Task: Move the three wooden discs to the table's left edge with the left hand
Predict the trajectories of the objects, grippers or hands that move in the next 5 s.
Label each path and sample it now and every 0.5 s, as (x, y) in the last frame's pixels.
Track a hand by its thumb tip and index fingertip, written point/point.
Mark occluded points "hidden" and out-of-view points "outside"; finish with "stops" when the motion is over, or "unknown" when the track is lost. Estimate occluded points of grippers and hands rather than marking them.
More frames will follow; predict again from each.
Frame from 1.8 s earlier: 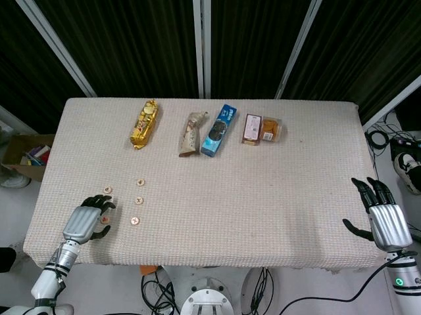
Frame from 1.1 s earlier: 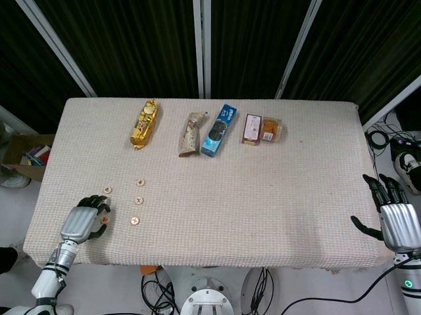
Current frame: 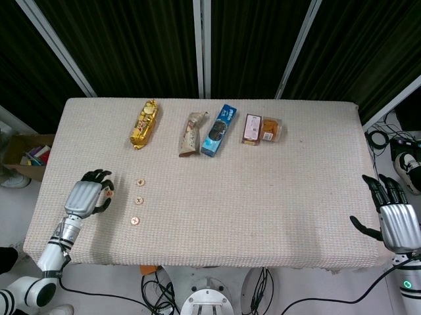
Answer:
wooden disc with dark character: (140, 182) (140, 182) (140, 182) (140, 182) (140, 182) (140, 182) (139, 183) (120, 187) (107, 190) stops
left robot hand: (110, 198)/(112, 190) (105, 193)/(107, 184) (107, 194)/(108, 185) (108, 195)/(110, 182) (123, 190)/(127, 173) (140, 188)/(144, 175) (140, 188)/(142, 178) (121, 191)/(122, 182) (107, 194)/(108, 185) stops
right robot hand: (350, 217)/(362, 175) (349, 217)/(361, 176) (351, 218)/(363, 177) (353, 217)/(365, 177) (354, 217)/(367, 177) (357, 218)/(370, 178) (358, 218)/(371, 178) (355, 217)/(368, 178) stops

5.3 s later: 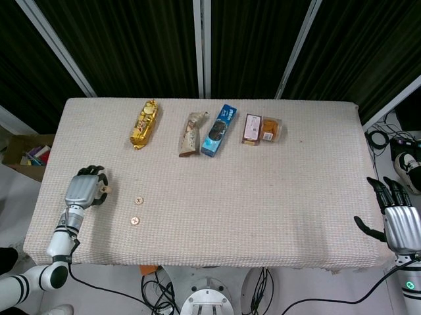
wooden disc with dark character: (139, 200) (139, 200) (139, 200) (139, 200) (135, 196) (121, 190) (103, 188) (103, 188) (104, 188) (104, 188) hidden
left robot hand: (106, 194)/(107, 185) (107, 194)/(108, 184) (123, 198)/(125, 188) (137, 203)/(140, 194) (136, 201)/(139, 192) (123, 194)/(124, 186) (106, 192)/(106, 184) (105, 192)/(105, 184) (106, 191)/(106, 183) (111, 196)/(112, 186) (122, 212)/(126, 199)
right robot hand: (355, 217)/(367, 177) (356, 217)/(368, 178) (357, 218)/(370, 179) (359, 219)/(374, 180) stops

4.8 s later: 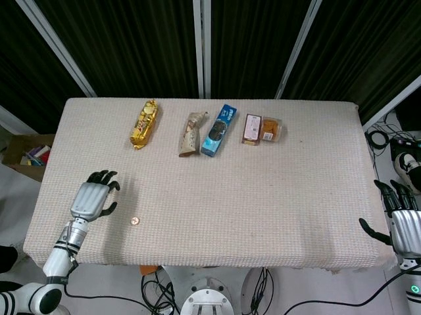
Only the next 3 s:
wooden disc with red character: (135, 221) (135, 221) (135, 221) (131, 212) (113, 193) (103, 186) (103, 186)
left robot hand: (116, 202)/(118, 190) (132, 226)/(137, 212) (132, 225)/(136, 214) (129, 217)/(132, 208) (112, 198)/(114, 188) (102, 190)/(103, 182) (103, 190)/(103, 181)

